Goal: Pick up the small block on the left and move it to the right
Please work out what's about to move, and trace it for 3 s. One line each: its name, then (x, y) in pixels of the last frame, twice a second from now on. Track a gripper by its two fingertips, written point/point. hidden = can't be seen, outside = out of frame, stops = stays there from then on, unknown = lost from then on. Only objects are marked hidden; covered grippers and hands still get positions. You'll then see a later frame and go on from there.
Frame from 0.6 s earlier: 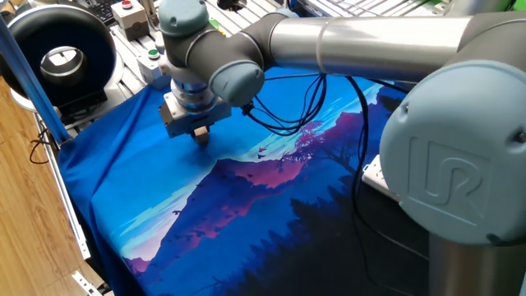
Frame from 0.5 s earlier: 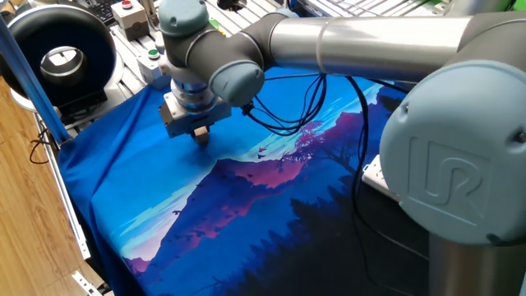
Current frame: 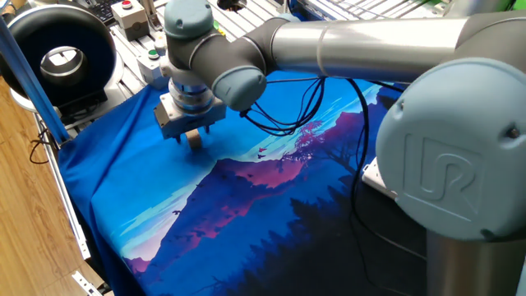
gripper: (182, 138)/(207, 129) (181, 138)/(206, 128) (185, 132)/(211, 122) (199, 107)/(216, 99) (219, 76)/(221, 74) (222, 65)/(224, 63) (219, 60)/(221, 58)

